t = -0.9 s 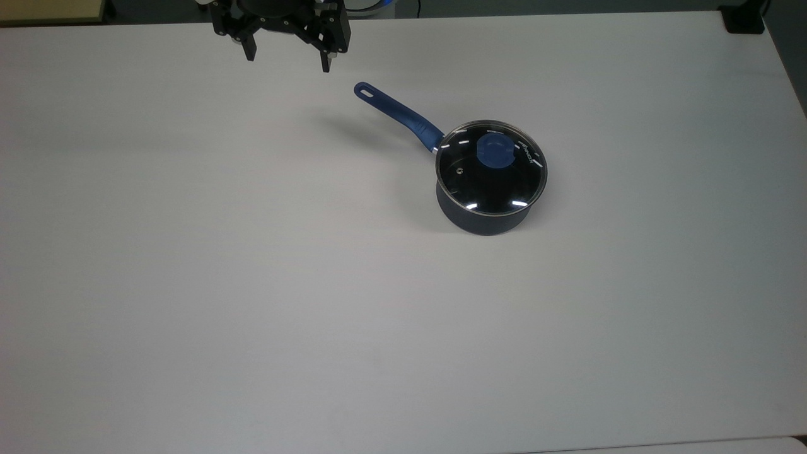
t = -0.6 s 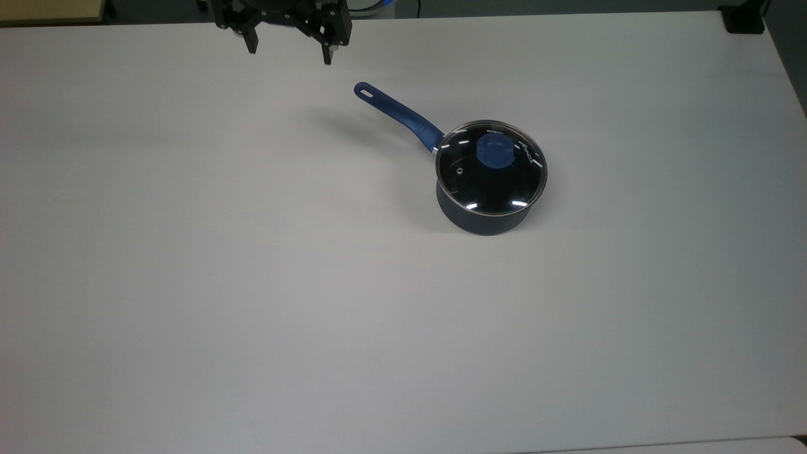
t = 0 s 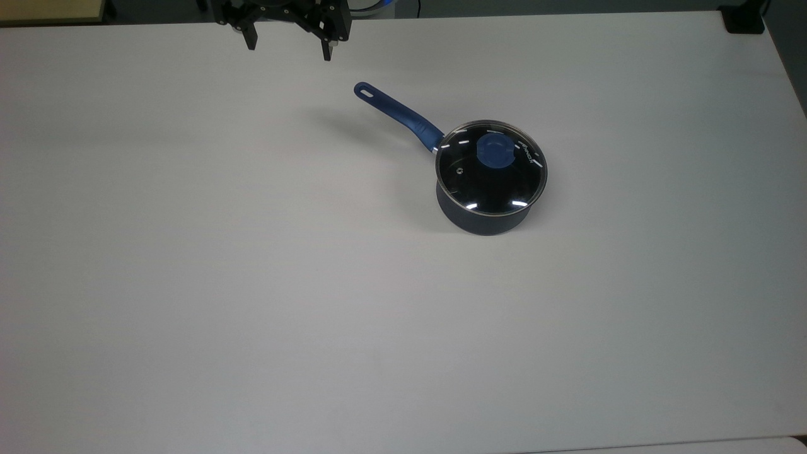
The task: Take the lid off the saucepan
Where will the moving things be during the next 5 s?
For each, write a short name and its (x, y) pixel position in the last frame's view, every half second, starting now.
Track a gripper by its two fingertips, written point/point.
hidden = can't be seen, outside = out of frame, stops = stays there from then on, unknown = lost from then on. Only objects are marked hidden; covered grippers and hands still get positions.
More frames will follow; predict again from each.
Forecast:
glass lid with blue knob: (490, 166) (490, 166) (490, 166) (490, 166) (490, 166) (490, 166) (490, 164) (485, 152) (459, 130) (342, 122) (279, 142)
black robot gripper: (252, 49)/(328, 59) (286, 65)/(361, 71) (405, 87)/(479, 89) (449, 137)/(520, 140) (463, 155)/(532, 162) (467, 156)/(531, 164) (472, 154)/(522, 160) (470, 143)/(513, 148) (442, 122)/(489, 126) (316, 114)/(364, 120) (250, 133)/(297, 141)

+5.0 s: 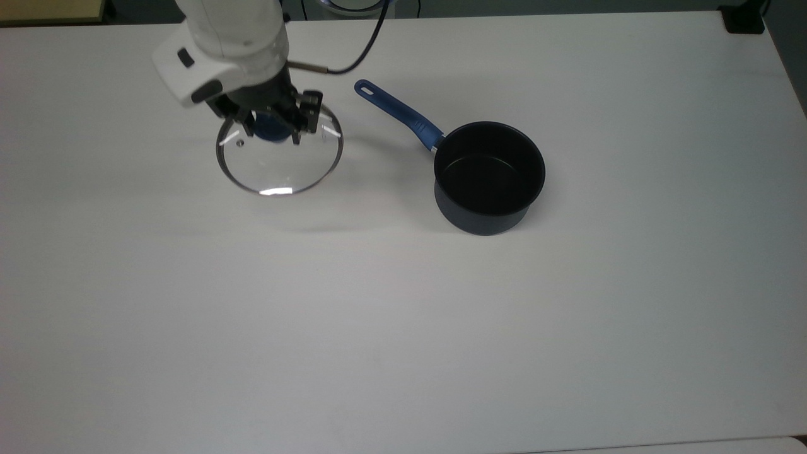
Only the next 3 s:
glass lid with blue knob: (279, 143) (284, 183) (289, 206) (294, 212) stops
black robot gripper: (250, 134)/(296, 141) (257, 176)/(301, 184) (265, 199)/(306, 207) (270, 206)/(310, 213) (266, 205)/(314, 213) (257, 184)/(321, 194) (252, 145)/(322, 156)

